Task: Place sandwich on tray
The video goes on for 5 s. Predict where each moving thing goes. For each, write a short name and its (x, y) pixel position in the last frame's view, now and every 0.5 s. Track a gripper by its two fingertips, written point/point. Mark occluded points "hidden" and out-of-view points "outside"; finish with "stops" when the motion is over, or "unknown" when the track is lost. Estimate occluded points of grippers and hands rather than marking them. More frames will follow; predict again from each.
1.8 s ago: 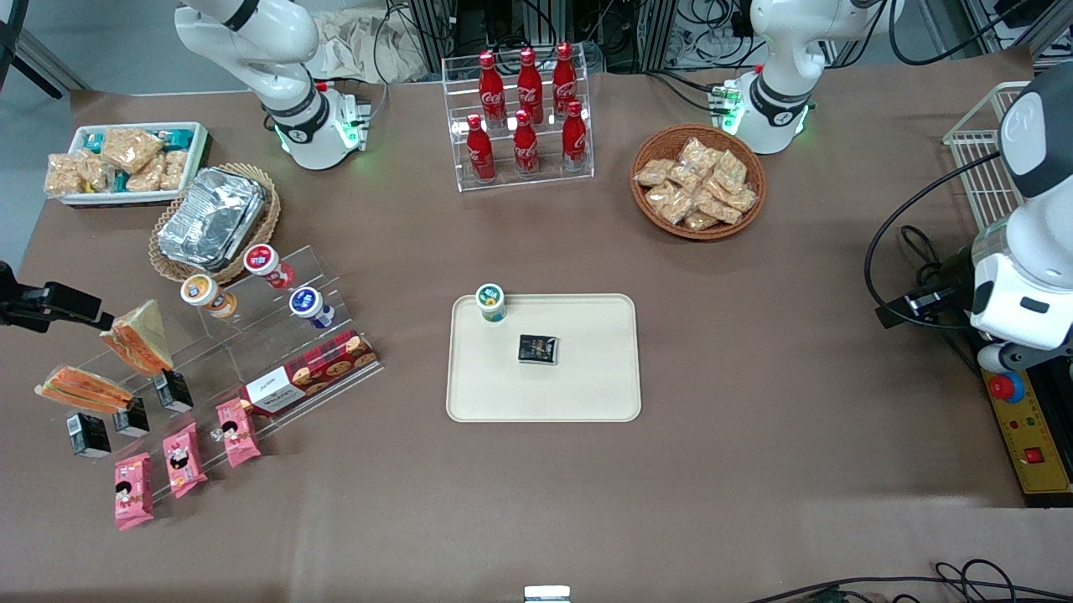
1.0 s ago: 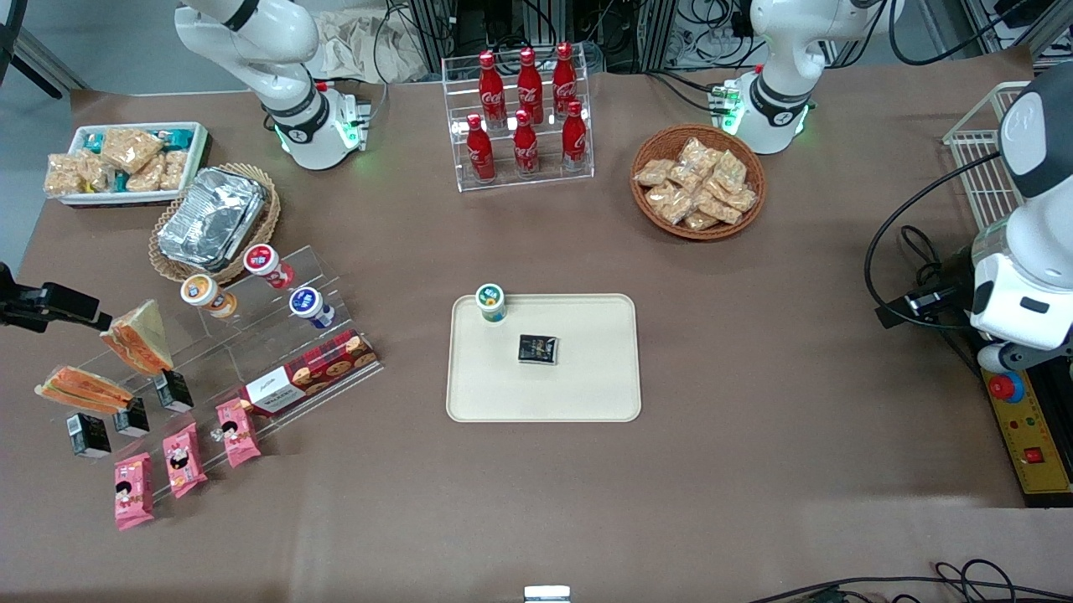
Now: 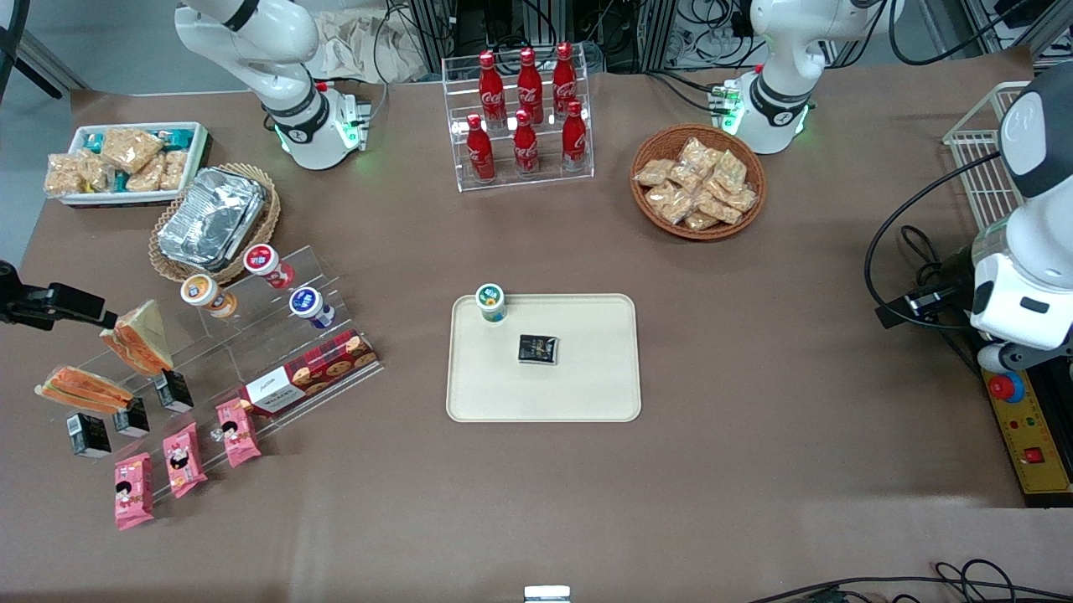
gripper: (55, 324)/(112, 323) (54, 323)/(111, 323) (54, 323)/(111, 323) (54, 323)/(111, 323) (35, 325)/(96, 318) outside/(33, 318) outside/(44, 338) (3, 384)/(56, 346) (26, 408)/(75, 368) (31, 411)/(79, 371) (47, 410)/(88, 372)

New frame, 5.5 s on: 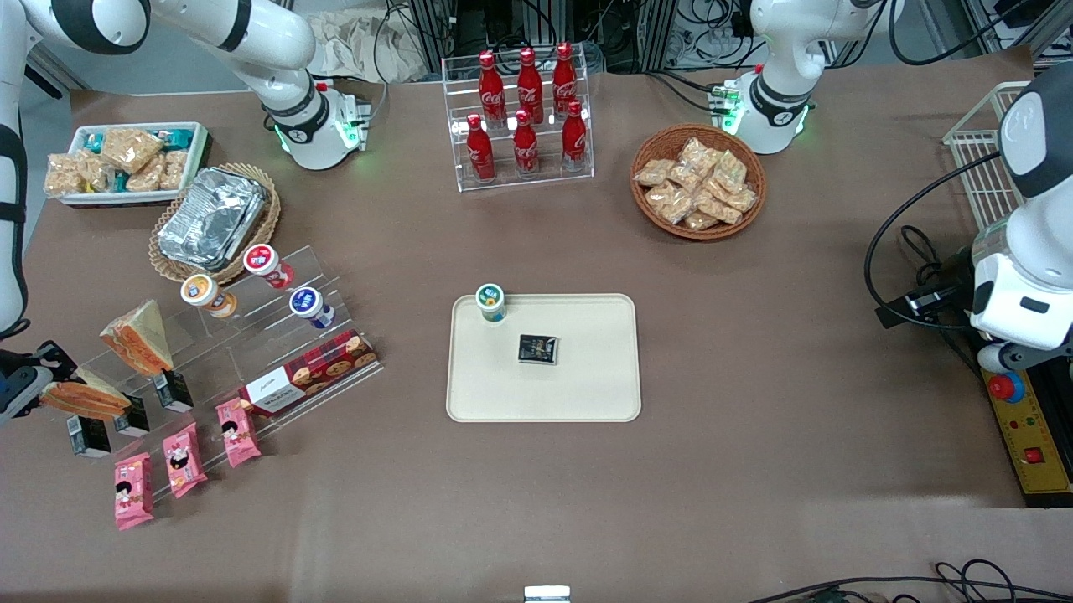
wrapped triangular sandwich: (86, 397) (146, 384) (206, 371) (267, 358) (381, 367) (495, 376) (513, 385) (515, 394) stops
gripper: (62, 400)/(81, 383) (37, 377)/(47, 367) (66, 366)/(76, 355) (242, 358)/(249, 347) (399, 365)/(404, 354) (504, 376)/(506, 366) (514, 390)/(516, 381) (517, 397)/(519, 388) (517, 409)/(525, 378) (454, 432)/(479, 383) (278, 410)/(322, 365)

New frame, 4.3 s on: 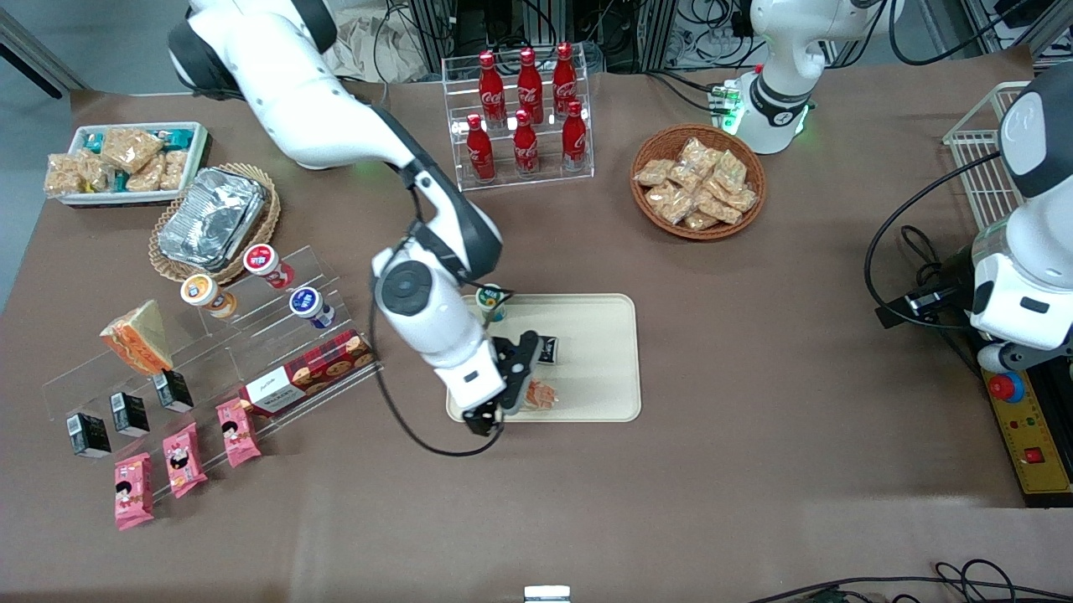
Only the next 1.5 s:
gripper: (499, 428)/(517, 381) (355, 423)/(392, 375) (179, 386)/(227, 348) (74, 358)/(129, 330)

